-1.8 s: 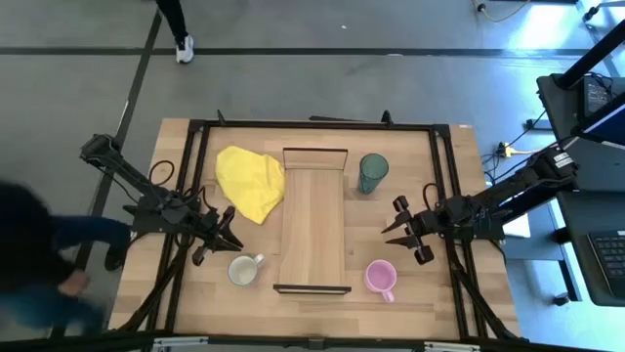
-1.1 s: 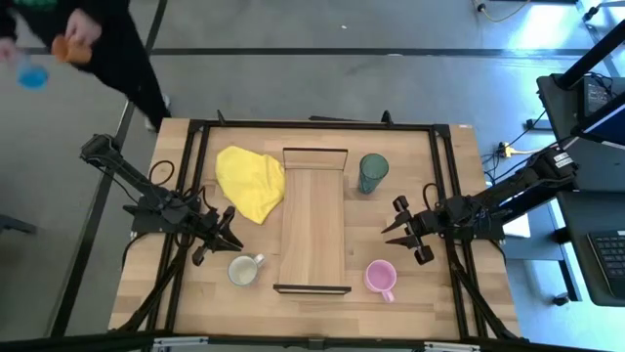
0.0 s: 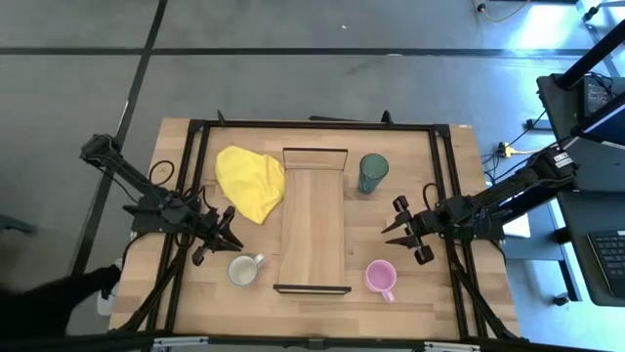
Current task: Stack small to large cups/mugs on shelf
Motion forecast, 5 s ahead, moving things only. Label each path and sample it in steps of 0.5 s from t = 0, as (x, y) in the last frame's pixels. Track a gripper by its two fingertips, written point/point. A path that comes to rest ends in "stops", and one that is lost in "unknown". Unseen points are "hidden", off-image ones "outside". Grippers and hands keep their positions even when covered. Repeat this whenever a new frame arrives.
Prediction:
robot's left gripper: (243, 248)/(242, 250) (243, 248)/(242, 250) (243, 248)/(242, 250) (244, 247)/(242, 249) (225, 196)/(224, 197) (230, 183)/(229, 185) (226, 179)/(226, 181) (225, 180)/(224, 182) (225, 174)/(225, 176) (229, 183)/(229, 185) (228, 192)/(227, 193)
robot's right gripper: (386, 242)/(382, 233) (386, 242)/(382, 233) (386, 242)/(382, 233) (395, 235)/(391, 225) (401, 185)/(397, 174) (399, 145)/(401, 136) (386, 153)/(389, 145) (366, 151)/(370, 145) (371, 118)/(377, 113) (391, 132)/(398, 129) (384, 151)/(394, 146)

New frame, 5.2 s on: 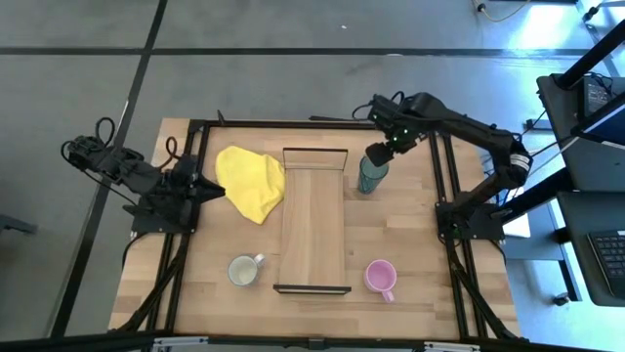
green translucent cup: (372, 173) (372, 173) (372, 173) (369, 173) (347, 183) (321, 178) (318, 177) stops
robot's right gripper: (383, 160)/(395, 154) (375, 167)/(386, 161) (381, 165)/(384, 163) (381, 161)/(382, 161) (356, 174)/(356, 173) (334, 169)/(335, 169) (328, 169)/(328, 169) (324, 167)/(325, 166) (326, 169)/(329, 167) stops

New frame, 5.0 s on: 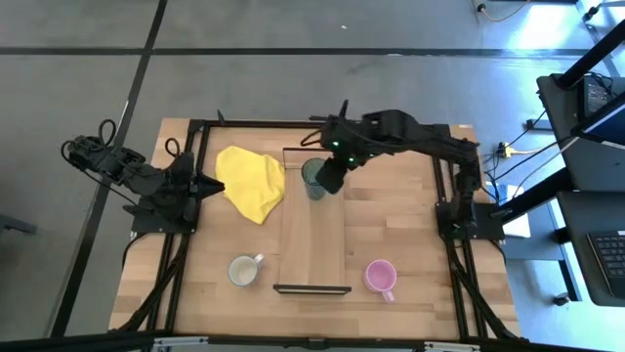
white mug: (245, 270) (245, 270) (245, 270) (245, 270) (245, 270) (245, 270) (245, 270) (246, 263) (258, 238) (282, 219) (303, 224)
robot's left gripper: (226, 187)/(226, 188) (223, 218)/(223, 219) (232, 214)/(232, 215) (224, 250)/(224, 253) (230, 261)/(231, 267) (236, 260)/(238, 265) (241, 256)/(243, 261) (242, 257)/(242, 257) (258, 221)/(258, 221) (279, 211)/(279, 211) (302, 211)/(302, 211)
robot's right gripper: (326, 171)/(331, 164) (341, 203)/(345, 195) (342, 211)/(348, 203) (343, 214)/(348, 205) (343, 200)/(348, 192) (350, 188)/(355, 179) (350, 196)/(355, 187) (351, 205)/(356, 197) (380, 238)/(387, 231) (398, 266)/(406, 263) (401, 270)/(409, 268)

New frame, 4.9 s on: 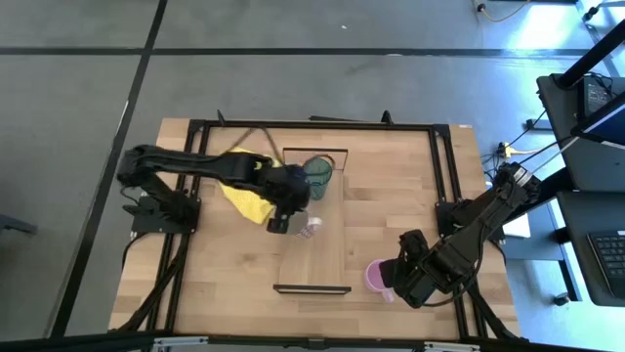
robot's left gripper: (303, 209)/(303, 209) (309, 213)/(309, 213) (311, 213)/(311, 213) (313, 214)/(313, 214) (310, 212)/(309, 212) (310, 210)/(310, 213) (309, 206)/(309, 208) (307, 201)/(306, 204) (301, 198)/(300, 200) (297, 197)/(297, 200) (288, 191)/(288, 193)
robot's right gripper: (400, 269)/(408, 267) (401, 268)/(410, 267) (390, 279)/(399, 278) (392, 275)/(400, 274) (394, 273)/(402, 272) (393, 274)/(401, 273) (394, 275)/(402, 273) (394, 275)/(402, 273) (393, 276)/(401, 275) (390, 281)/(396, 280) (392, 272)/(394, 271)

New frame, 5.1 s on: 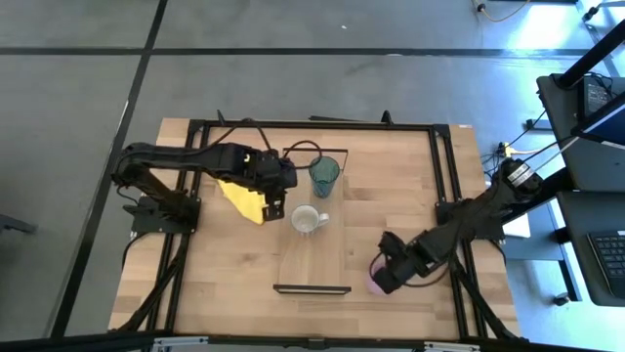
pink mug: (383, 279) (383, 273) (383, 268) stops
robot's left gripper: (286, 189)/(287, 192) (280, 193)/(281, 195) (280, 192)/(281, 195) (280, 189)/(280, 192) (278, 191)/(279, 193) stops
robot's right gripper: (391, 269)/(392, 268) (386, 260)/(389, 257) (381, 252)/(384, 249) (399, 264)/(401, 263) (395, 263)/(399, 261) (393, 265)/(398, 263) (391, 265)/(396, 264) (394, 261)/(395, 260) (388, 257)/(389, 255) (387, 257)/(391, 252) (390, 254)/(399, 249)

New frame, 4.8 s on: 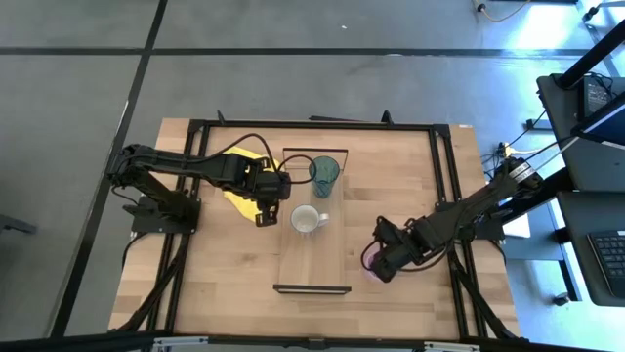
robot's right gripper: (383, 256)/(390, 248) (386, 266)/(396, 263) (392, 279)/(403, 278) (387, 273)/(398, 273) (389, 269)/(398, 269) (392, 267)/(393, 267) (392, 263)/(392, 263) (394, 251)/(395, 251) (405, 244)/(410, 244) (420, 239)/(420, 239) (436, 239)/(436, 239)

